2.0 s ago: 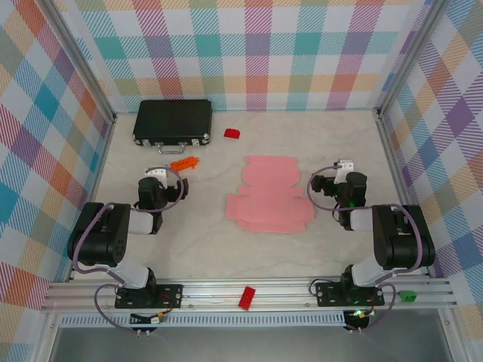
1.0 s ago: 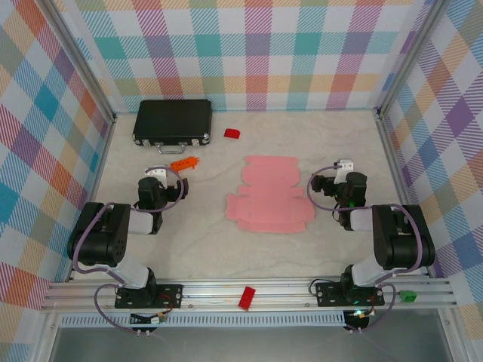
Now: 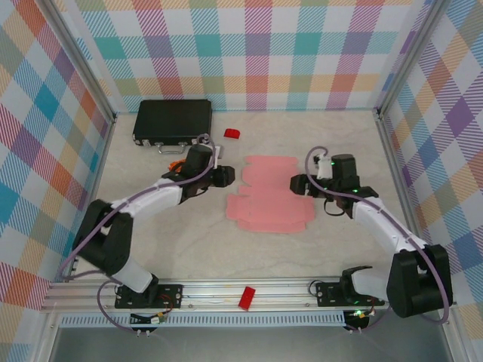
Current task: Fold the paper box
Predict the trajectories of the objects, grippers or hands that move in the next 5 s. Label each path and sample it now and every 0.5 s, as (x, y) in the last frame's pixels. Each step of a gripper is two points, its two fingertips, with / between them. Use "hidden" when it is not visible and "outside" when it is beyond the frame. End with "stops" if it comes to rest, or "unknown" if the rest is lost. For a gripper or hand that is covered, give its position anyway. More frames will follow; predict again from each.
pink paper box: (270, 196) (270, 196) (266, 197) (285, 204) (284, 203) (279, 200) (272, 198) (264, 198) (256, 198) stops
robot's left gripper: (222, 173)/(231, 173) (242, 196)/(242, 196) (246, 214)/(246, 214) (273, 217)/(277, 218) (267, 173)/(270, 173) (268, 182)/(269, 182) (240, 208)/(241, 208) (245, 206)/(252, 206) (237, 207)/(237, 207) (241, 221)/(244, 221) (231, 175)/(241, 174)
robot's right gripper: (292, 182)/(308, 183) (286, 208)/(289, 209) (290, 199)/(295, 200) (289, 177)/(294, 178) (295, 201)/(299, 202) (291, 217)/(292, 218) (280, 193)/(282, 193) (277, 179)/(283, 180) (283, 203)/(288, 203) (276, 190)/(281, 191) (273, 178)/(276, 178)

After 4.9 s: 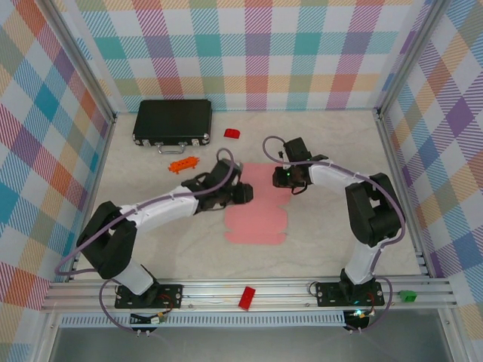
robot's left gripper: (240, 194)/(249, 193) (224, 161)/(236, 160) (225, 159)/(237, 158) (224, 166)/(237, 164) (230, 164)/(239, 163) (237, 163)/(247, 162) (233, 163)/(244, 163) (233, 165)/(243, 165) (233, 165)/(243, 165) (235, 165)/(243, 165) (237, 165)/(246, 164)
robot's right gripper: (276, 182)/(280, 182) (267, 182)/(268, 182) (266, 188)/(267, 188) (265, 188)/(266, 188) (264, 188)/(264, 188) (263, 187)/(263, 187) (266, 176)/(272, 177) (279, 161)/(288, 163) (277, 165)/(285, 167) (270, 162)/(277, 163) (265, 162)/(272, 164)

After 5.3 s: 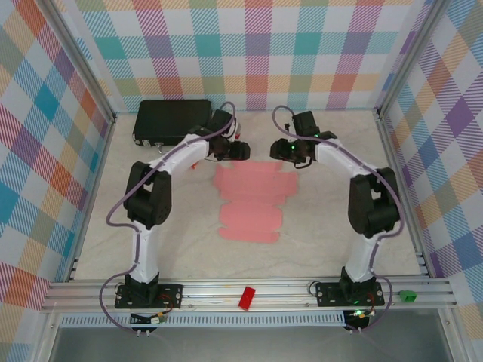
robot's left gripper: (231, 155)/(245, 155) (208, 168)/(225, 168) (203, 198)/(218, 196) (217, 198)/(228, 196) (221, 197)/(230, 195) (223, 195)/(230, 194) (227, 192)/(235, 191) stops
robot's right gripper: (274, 154)/(284, 156) (290, 181)/(302, 183) (288, 204)/(298, 207) (282, 199)/(290, 202) (280, 197)/(286, 200) (277, 196)/(283, 198) (270, 193)/(276, 195) (263, 190)/(269, 192) (256, 189)/(262, 191) (256, 189)/(263, 191) (262, 184)/(270, 185)

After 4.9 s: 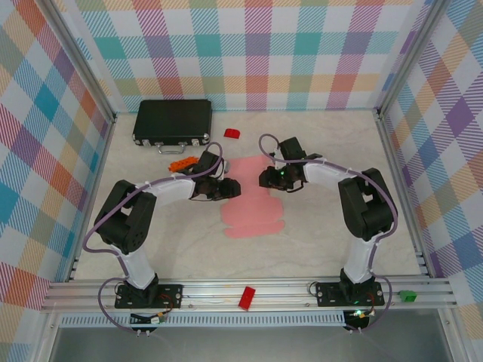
robot's left gripper: (230, 194)/(239, 193) (221, 173)/(232, 172) (199, 177)/(213, 175) (207, 178)/(212, 178) (218, 169)/(219, 169) (228, 162)/(229, 162) (231, 157)/(231, 157) (230, 157)/(230, 157) (231, 156)/(231, 156) (231, 156)/(232, 157) (211, 157)/(225, 162)
robot's right gripper: (260, 185)/(267, 186) (265, 178)/(273, 178) (265, 163)/(274, 163) (269, 165)/(277, 165) (283, 161)/(292, 161) (280, 155)/(290, 149) (270, 154)/(276, 149) (270, 159)/(277, 154) (273, 160)/(275, 157) (273, 161)/(273, 161) (271, 159)/(271, 158)

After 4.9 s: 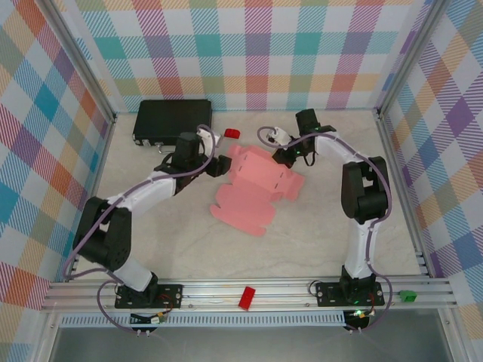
robot's left gripper: (215, 153)/(229, 160) (203, 191)/(214, 192) (216, 198)/(222, 198) (221, 202)/(225, 201) (223, 200)/(226, 200) (228, 207)/(229, 207) (230, 207)/(230, 206) (231, 205)/(231, 205) (230, 205)/(231, 205) (225, 201)/(233, 201) (196, 184)/(211, 182)
robot's right gripper: (272, 158)/(272, 158) (266, 158)/(266, 158) (260, 159)/(261, 158) (259, 158)/(259, 157) (261, 150)/(261, 150) (260, 151)/(260, 150) (257, 160)/(258, 159) (254, 162)/(254, 161) stops

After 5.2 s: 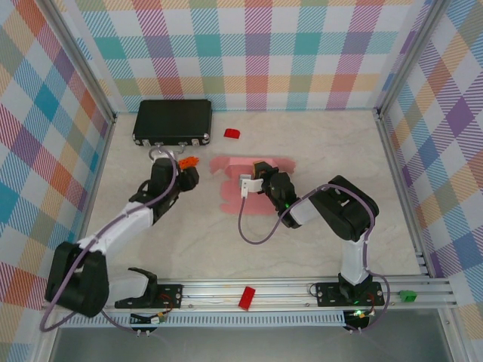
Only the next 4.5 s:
robot's left gripper: (177, 176)/(192, 172) (187, 166)/(198, 164) (200, 171)/(209, 169) (208, 173)/(216, 172) (207, 165)/(216, 165) (198, 148)/(207, 146) (206, 154)/(213, 152) (211, 164)/(217, 162) (215, 169)/(221, 168) (221, 170)/(227, 170)

